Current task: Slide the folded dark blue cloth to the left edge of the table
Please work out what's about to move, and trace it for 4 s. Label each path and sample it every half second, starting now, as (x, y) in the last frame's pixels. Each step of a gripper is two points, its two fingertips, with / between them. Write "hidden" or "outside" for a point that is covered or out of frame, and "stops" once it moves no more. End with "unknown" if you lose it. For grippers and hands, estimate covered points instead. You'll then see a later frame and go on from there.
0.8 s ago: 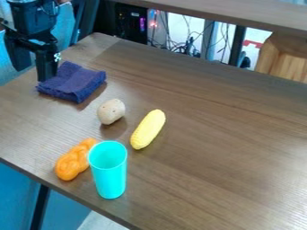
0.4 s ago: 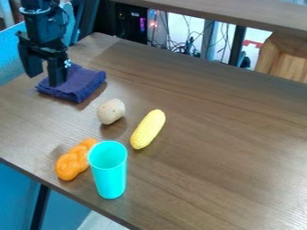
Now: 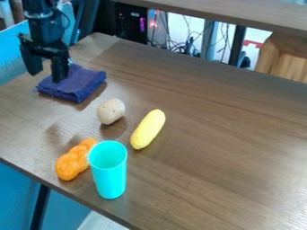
folded dark blue cloth: (72, 82) (72, 82) (72, 82) (69, 84) (59, 94) (37, 109) (26, 115) (17, 119) (12, 121)
black robot gripper: (35, 73)/(59, 82) (46, 75)/(69, 83) (54, 78)/(76, 85) (49, 85)/(71, 93) (38, 95)/(60, 104) (15, 111)/(38, 121) (7, 114)/(28, 124) (3, 115)/(20, 124) (0, 115)/(16, 124)

